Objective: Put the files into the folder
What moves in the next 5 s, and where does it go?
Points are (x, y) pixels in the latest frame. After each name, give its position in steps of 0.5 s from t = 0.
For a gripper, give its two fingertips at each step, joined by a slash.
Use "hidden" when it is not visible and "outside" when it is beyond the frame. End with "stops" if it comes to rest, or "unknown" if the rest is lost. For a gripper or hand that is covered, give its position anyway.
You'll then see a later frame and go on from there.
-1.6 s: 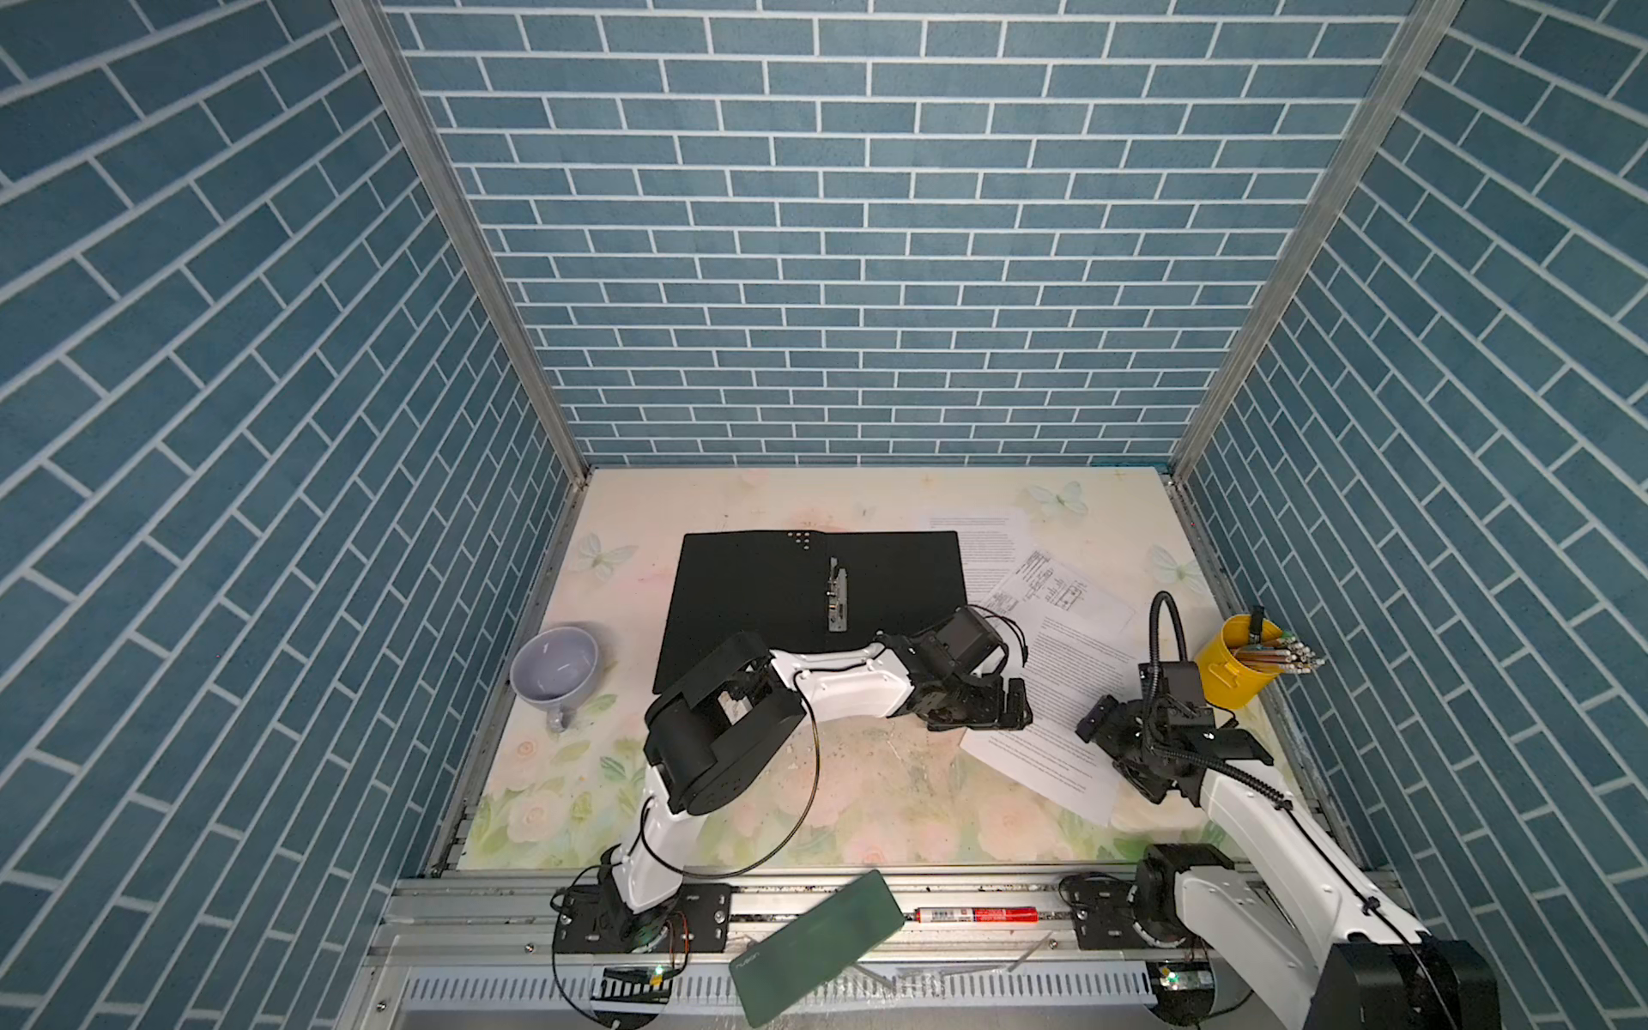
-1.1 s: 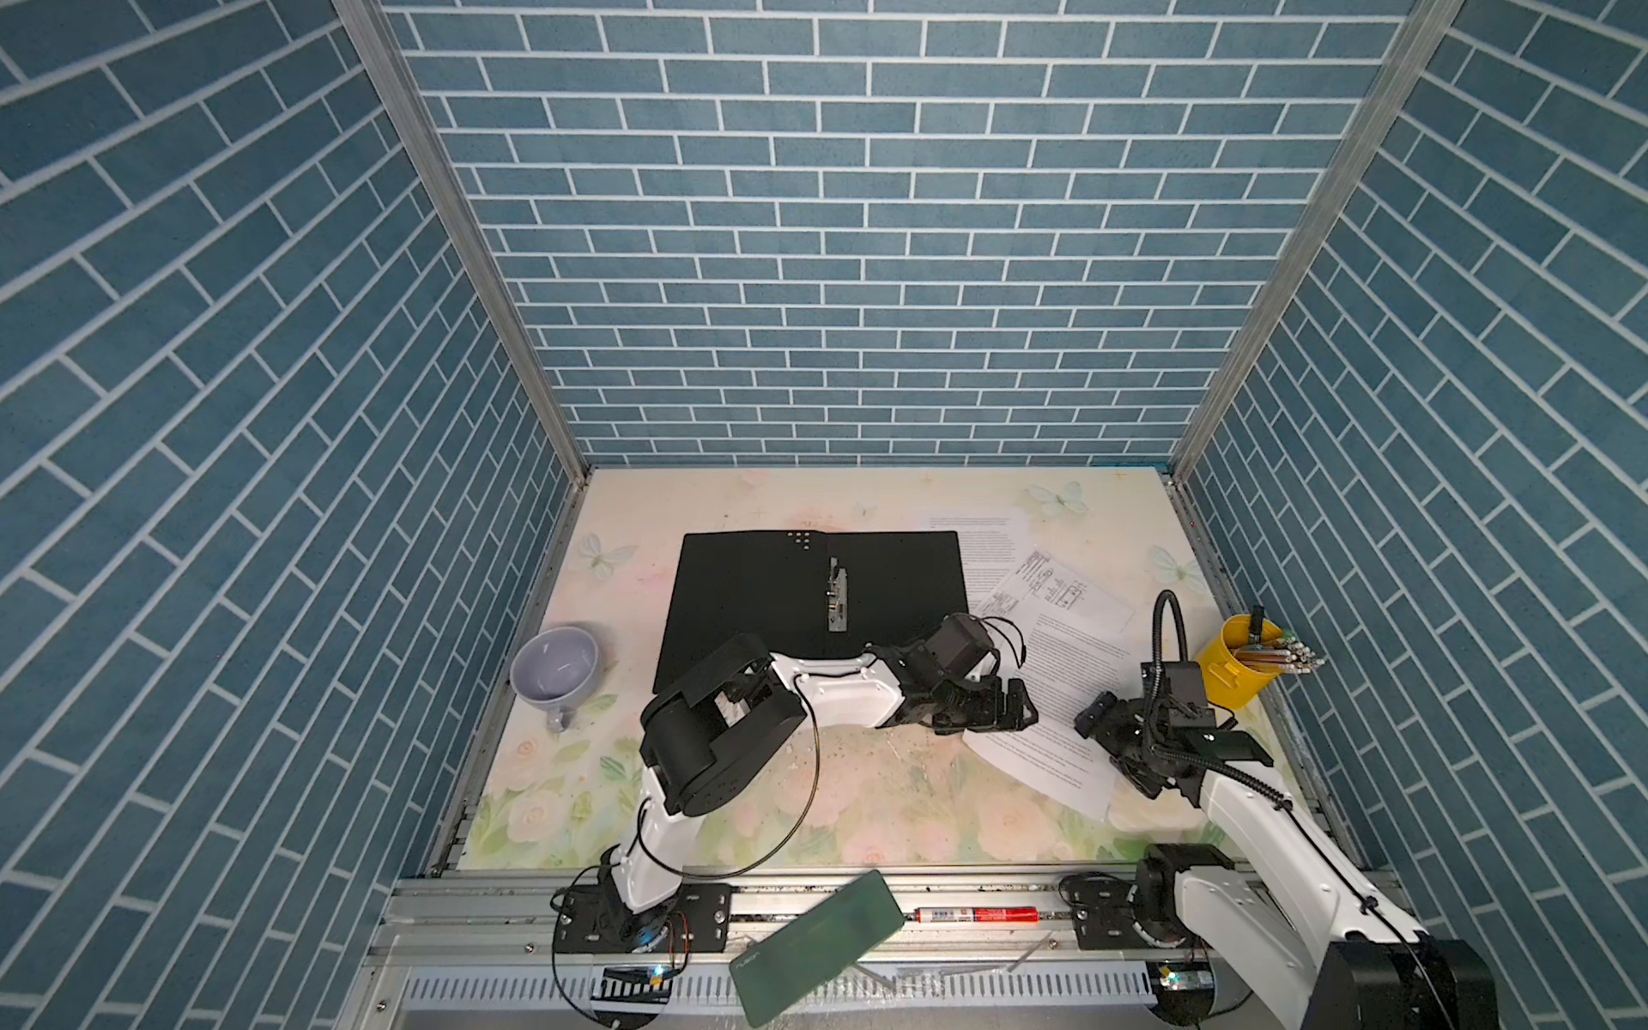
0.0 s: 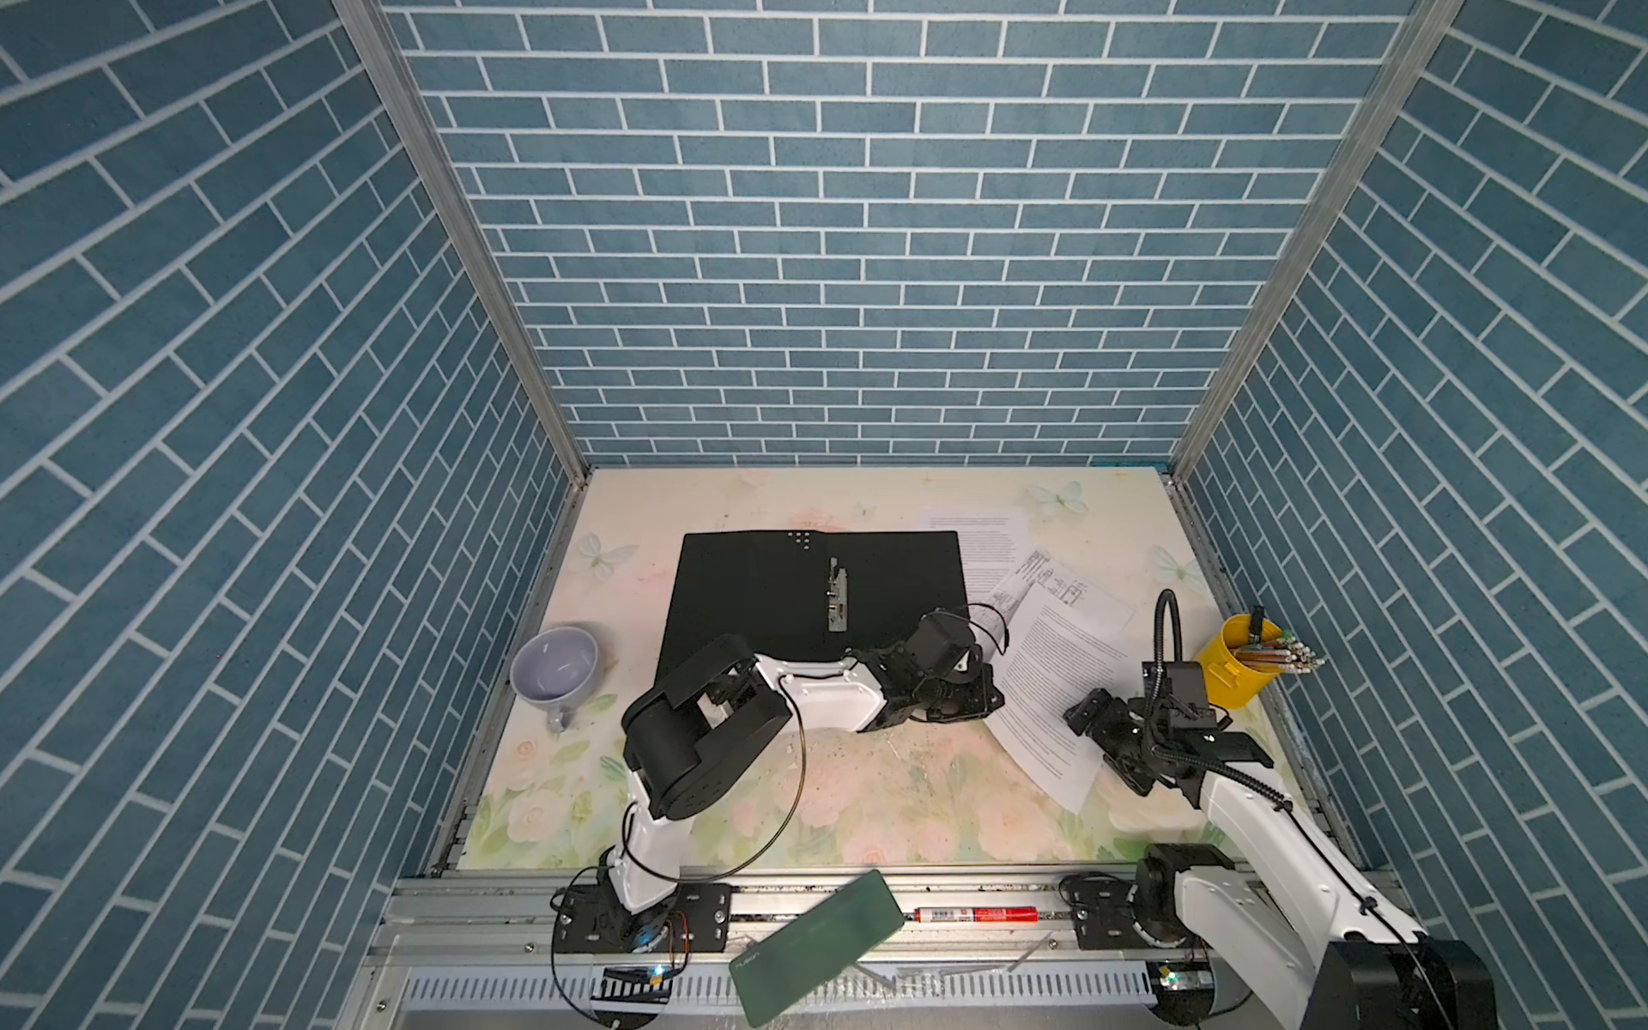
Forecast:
white sheet with printed text: (1063, 693) (1055, 667) (1048, 642) (1048, 630) (1048, 623) (1047, 621) (1040, 624) (1033, 626) (1029, 625) (1038, 608) (964, 565)
robot's left gripper: (1000, 700)/(1003, 699) (990, 644)/(991, 643) (983, 628)/(984, 628) (990, 611)/(991, 610) (995, 604)/(996, 603) (996, 601)/(997, 600) (985, 614)/(985, 613) (978, 623)/(979, 622) (967, 638)/(970, 634) (916, 651)/(962, 624) (845, 651)/(898, 626)
robot's right gripper: (1067, 716)/(1107, 757) (1053, 684)/(1089, 725) (1053, 668)/(1086, 709) (1051, 659)/(1074, 701) (1052, 648)/(1067, 688) (1051, 636)/(1058, 673) (1056, 634)/(1059, 661) (1057, 653)/(1058, 661) (1059, 653)/(1059, 654) (1068, 597)/(1068, 598) (972, 531)/(972, 532)

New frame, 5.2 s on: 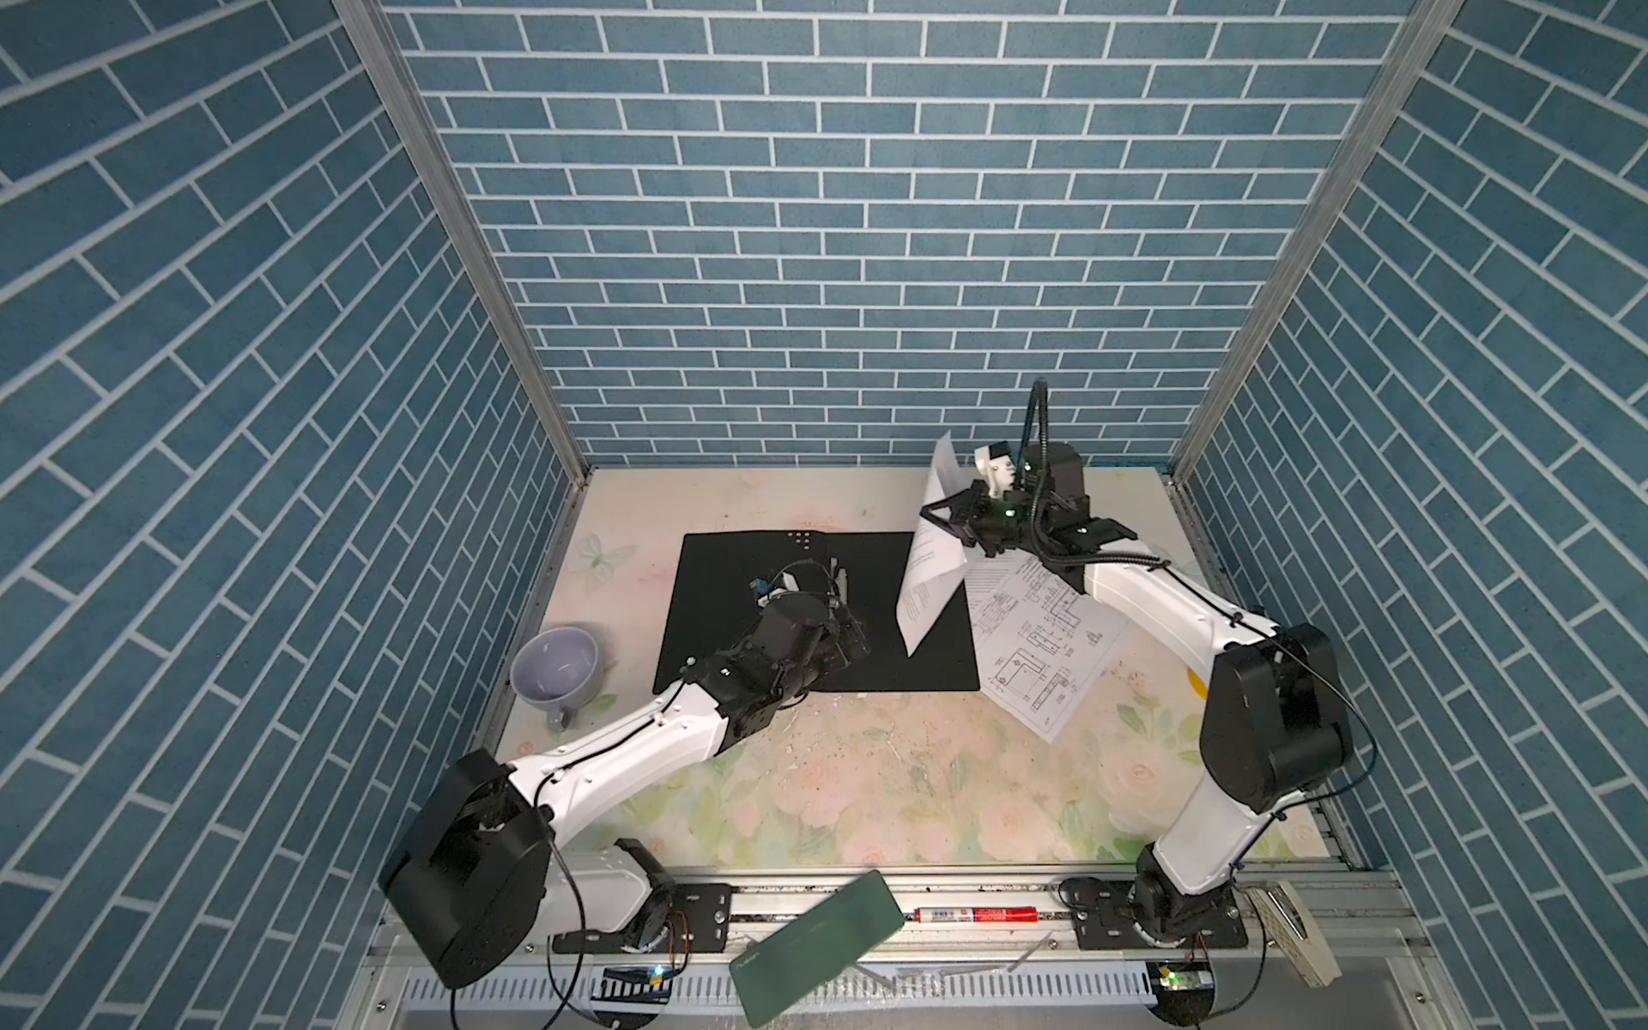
white sheet with printed text: (935, 548) (922, 569) (909, 589) (904, 597) stops
robot's left gripper: (809, 651)/(862, 623) (763, 678)/(816, 646) (769, 685)/(819, 651) (783, 690)/(832, 657) (788, 688)/(836, 655) (790, 689)/(837, 656) (792, 687)/(840, 653) (793, 685)/(840, 652) (794, 684)/(841, 650) (792, 687)/(840, 654) (801, 674)/(852, 644)
robot's right gripper: (922, 510)/(922, 510) (923, 536)/(924, 536) (939, 581)/(939, 582) (946, 588)/(946, 588) (941, 584)/(941, 584) (943, 597)/(944, 597) (940, 594)/(940, 594) (937, 597)/(937, 597) (936, 600)/(940, 606) (940, 609)/(952, 627) (959, 607)/(979, 628)

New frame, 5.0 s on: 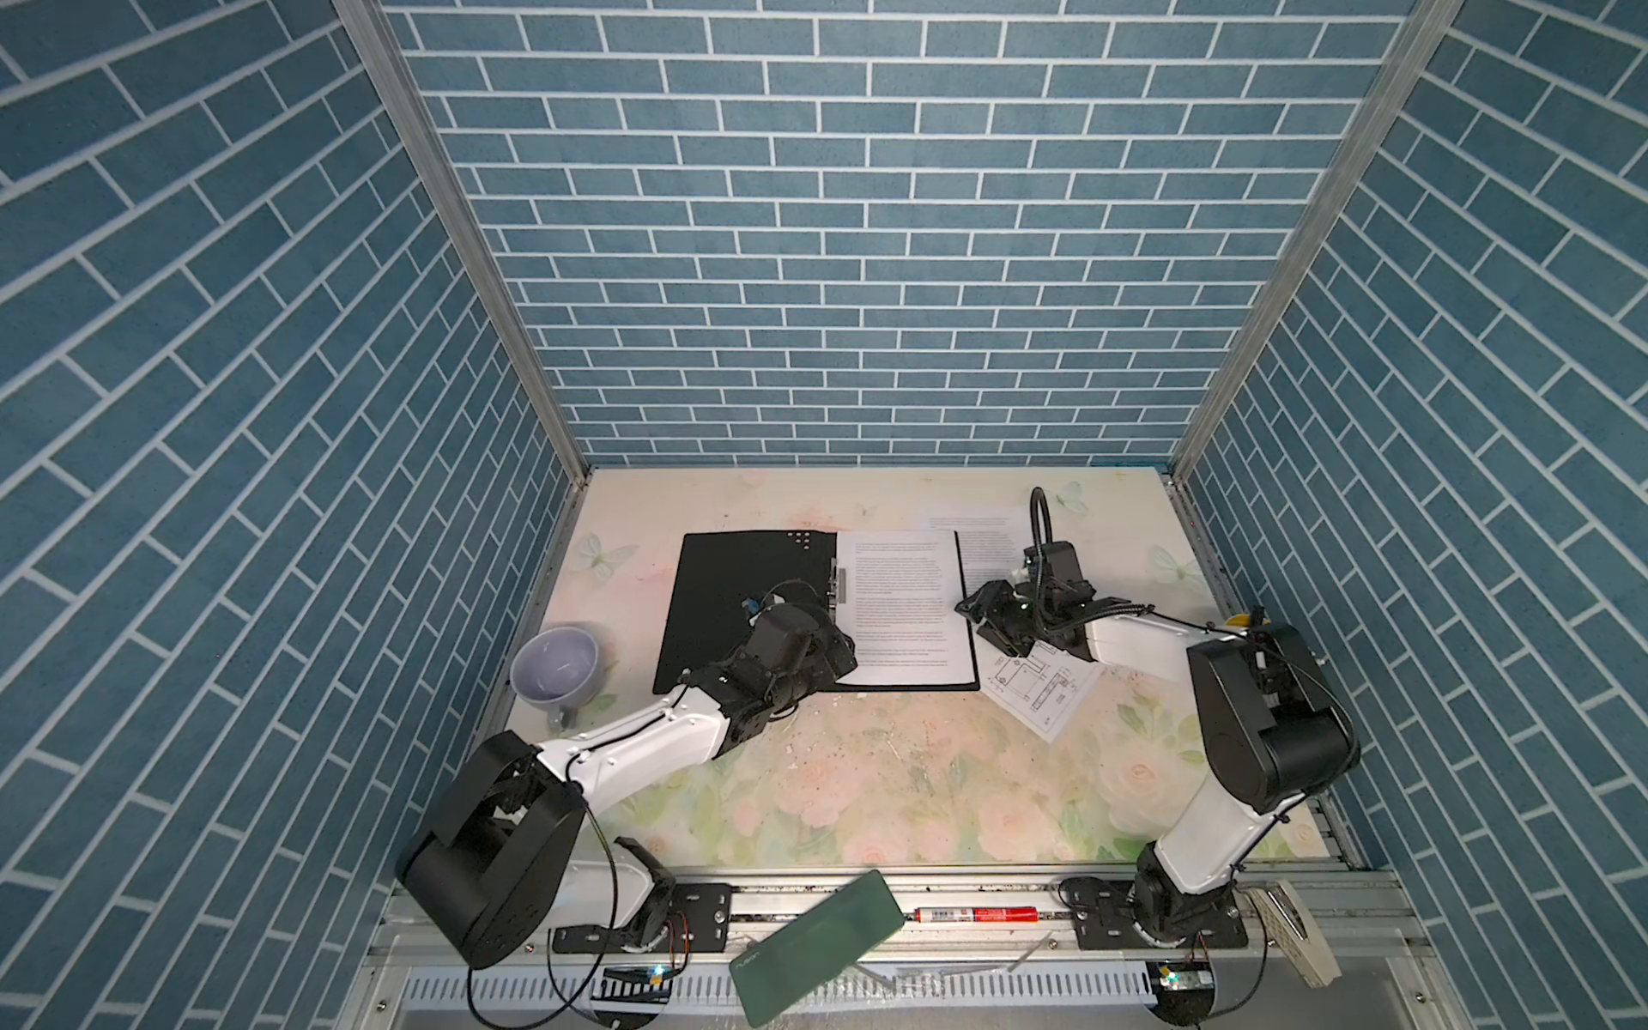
white sheet with printed text: (979, 590) (979, 590) (979, 590) (979, 590) (979, 590) (980, 591) (983, 594) (988, 598) (994, 601) (1004, 605) (1019, 609)
robot's left gripper: (801, 674)/(852, 644) (838, 644)/(892, 620) (904, 602)/(959, 584) (966, 576)/(1019, 563) (985, 591)/(1040, 586) (981, 589)/(1036, 587) (980, 596)/(1035, 594) (986, 602)/(1041, 600) (988, 604)/(1043, 600) (997, 612)/(1051, 604) (1015, 623)/(1068, 610)
robot's right gripper: (959, 607)/(979, 628) (1010, 603)/(1038, 626) (1050, 624)/(1090, 657) (1081, 650)/(1121, 688) (1085, 665)/(1122, 704) (1085, 668)/(1118, 708) (1085, 664)/(1115, 705) (1086, 647)/(1112, 687) (1086, 632)/(1110, 671) stops

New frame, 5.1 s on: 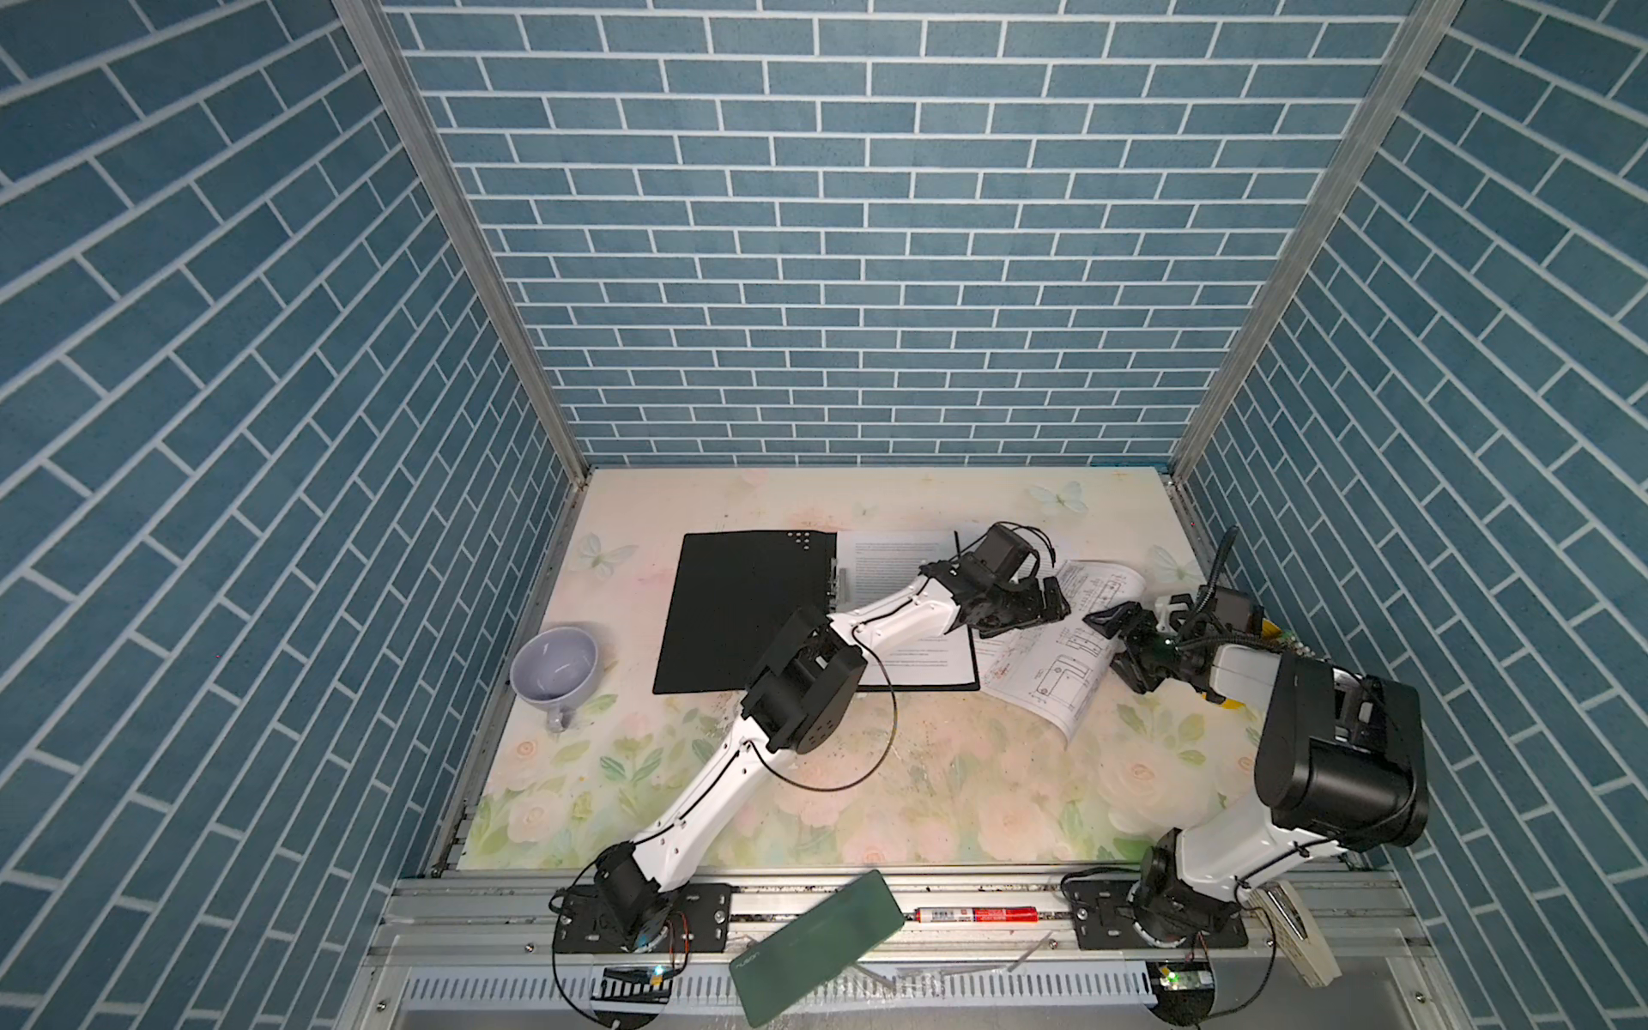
robot's left gripper: (1017, 623)/(1069, 611) (1025, 626)/(1075, 610) (1026, 628)/(1076, 612) (1018, 628)/(1071, 616) (994, 629)/(1052, 624) (964, 662)/(1017, 700) (991, 675)/(1030, 735) (1002, 675)/(1032, 732) (1022, 672)/(1046, 718) (1029, 680)/(1044, 709) (1039, 682)/(1047, 696)

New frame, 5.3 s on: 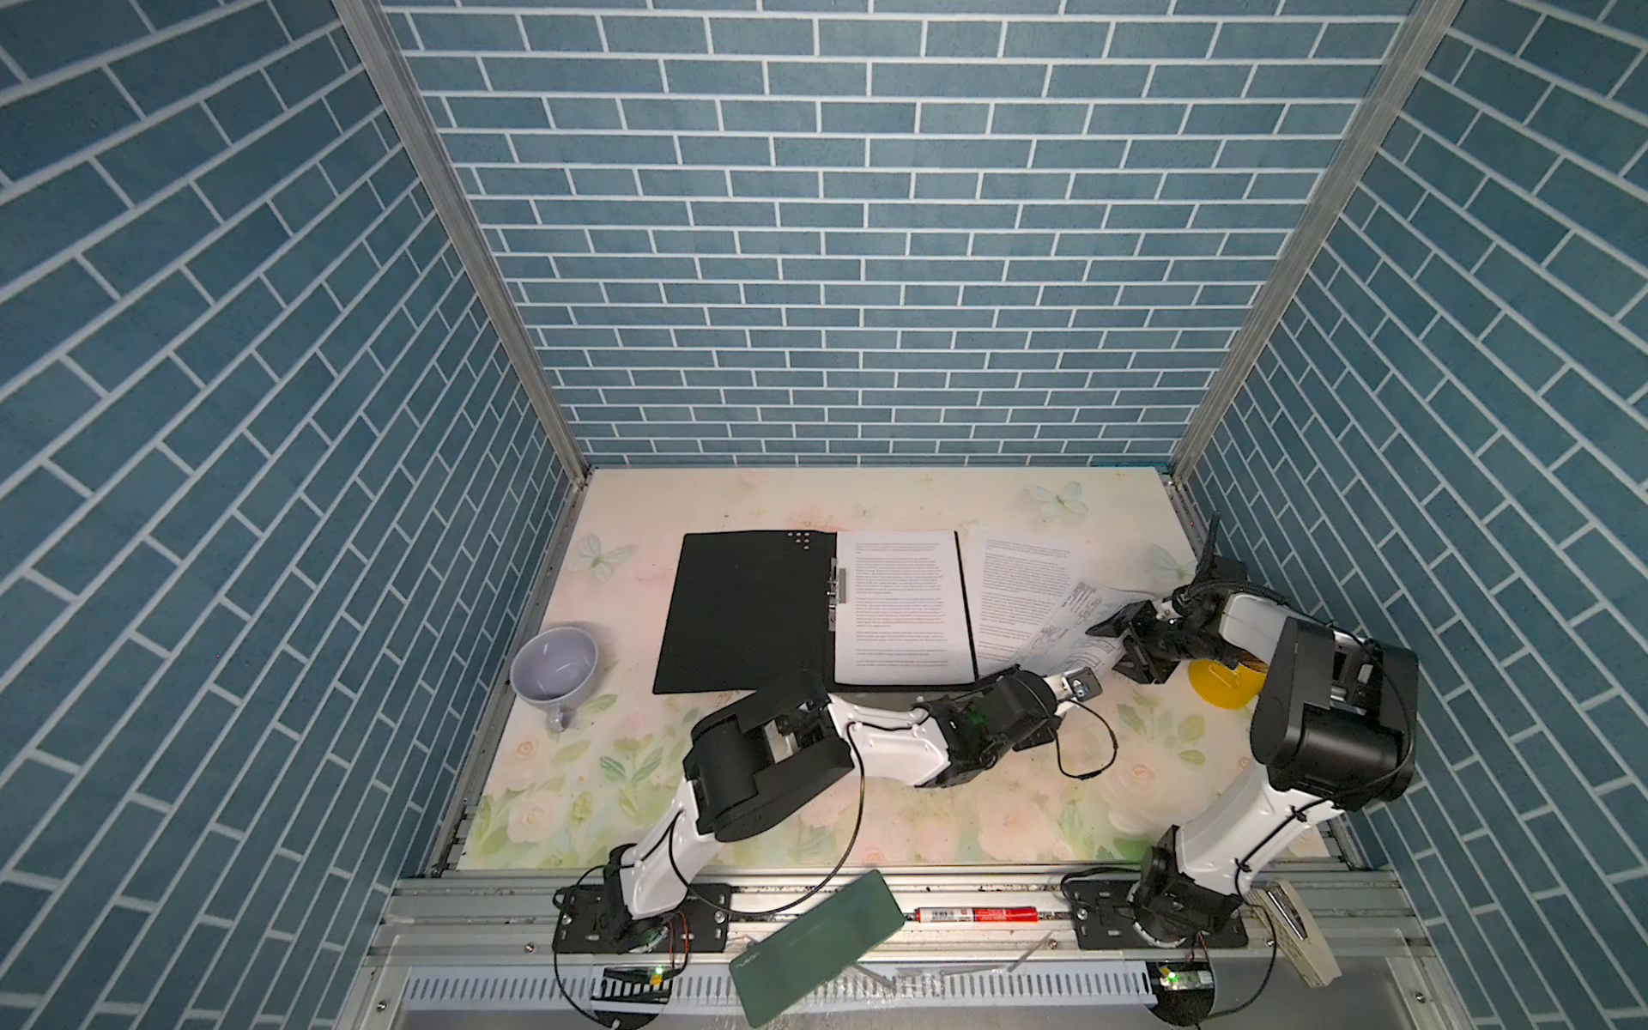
white sheet with technical drawings: (1076, 639) (1081, 633) (1084, 631) (1084, 631) (1084, 631) (1086, 631) (1087, 631) (1089, 633) (1093, 632) (1113, 608) (1143, 569)
robot's left gripper: (1044, 677)/(1048, 685) (1059, 644)/(1061, 647) (1048, 652)/(1050, 654) (1047, 655)/(1048, 657) (1049, 658)/(1050, 661) (1046, 662)/(1048, 665) (1046, 664)/(1048, 666) (1052, 671)/(1054, 674) (1052, 666)/(1060, 679) (1028, 620)/(1070, 675) (977, 616)/(1026, 662)
robot's right gripper: (1089, 633)/(1105, 662) (1095, 624)/(1114, 663) (1107, 619)/(1124, 660) (1117, 623)/(1131, 658) (1119, 630)/(1131, 661) (1126, 623)/(1138, 654) (1129, 629)/(1136, 649) (1131, 634)/(1134, 642) (1136, 630)/(1137, 630) (1149, 605)/(1149, 606) (1155, 537)/(1156, 538)

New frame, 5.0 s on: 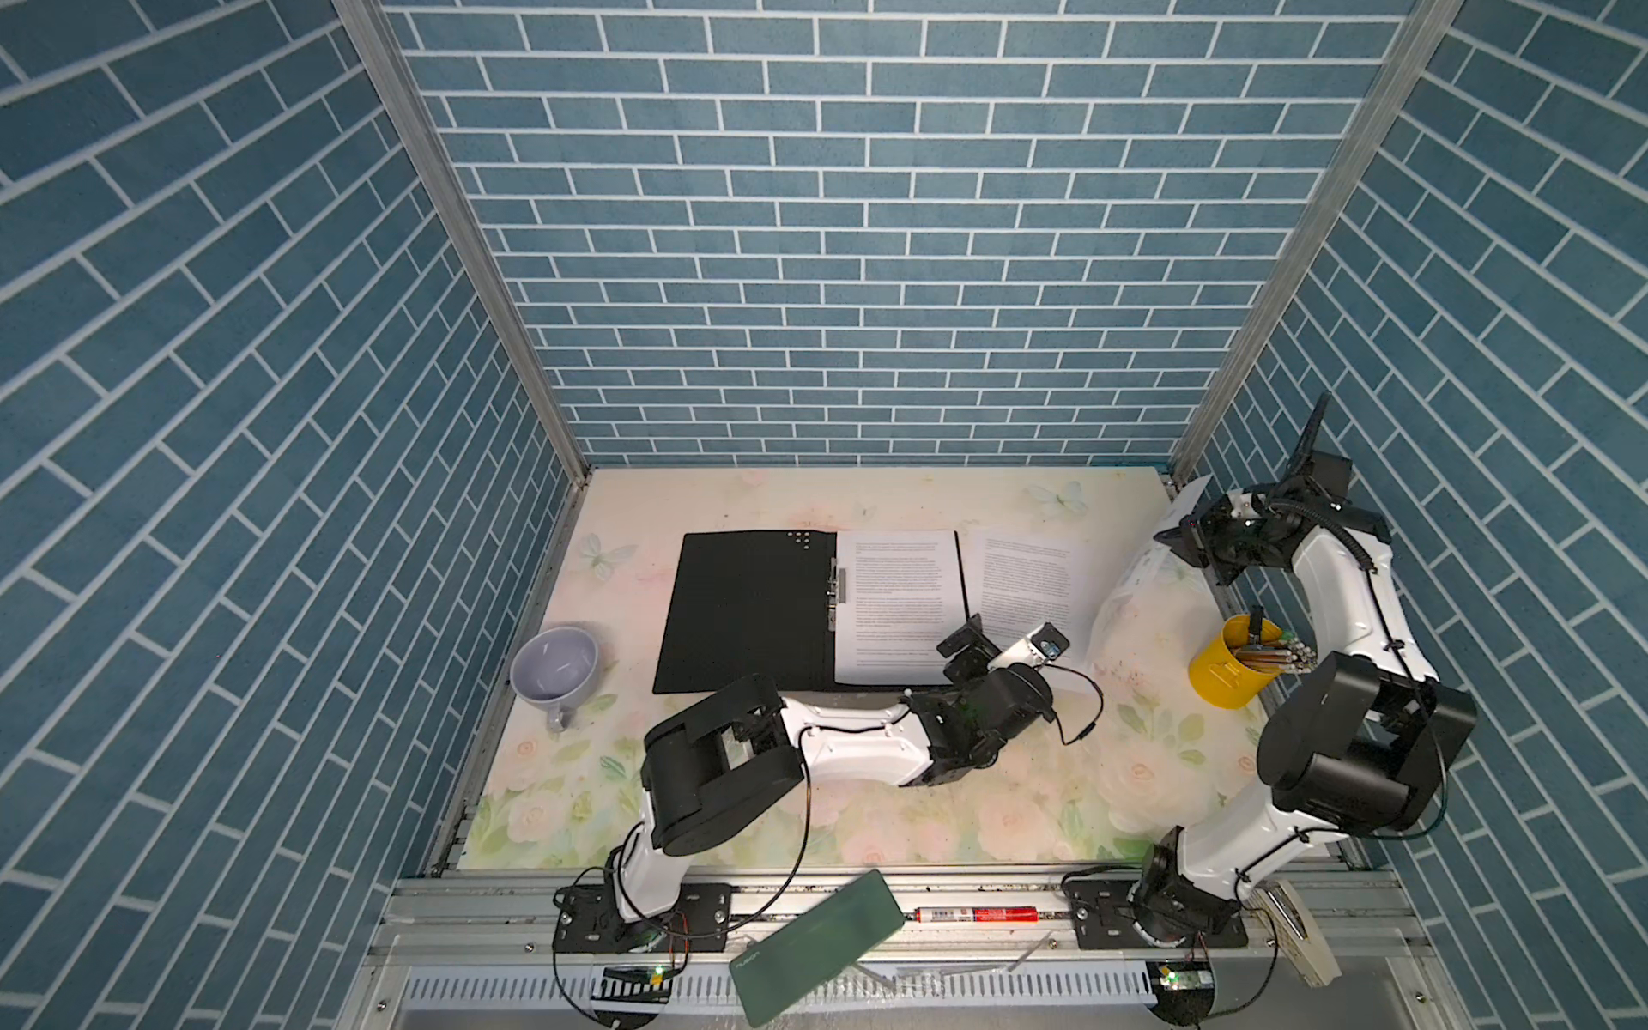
white sheet with technical drawings: (1143, 569) (1051, 537) (955, 503) (935, 580) (923, 591) (911, 594) (907, 597) stops
robot's left gripper: (977, 616)/(1027, 662) (881, 578)/(946, 599) (776, 595)/(844, 591) (752, 620)/(819, 608) (766, 628)/(831, 618) (772, 632)/(837, 621) stops
robot's right gripper: (1155, 537)/(1156, 538) (1040, 484)/(1040, 485) (967, 464)/(967, 464) (973, 581)/(973, 582) (966, 583)/(967, 584) (949, 589)/(949, 590) (946, 589)/(946, 589) (942, 591)/(942, 592) (944, 596)/(944, 596) (942, 598)/(954, 606) (944, 599)/(964, 612)

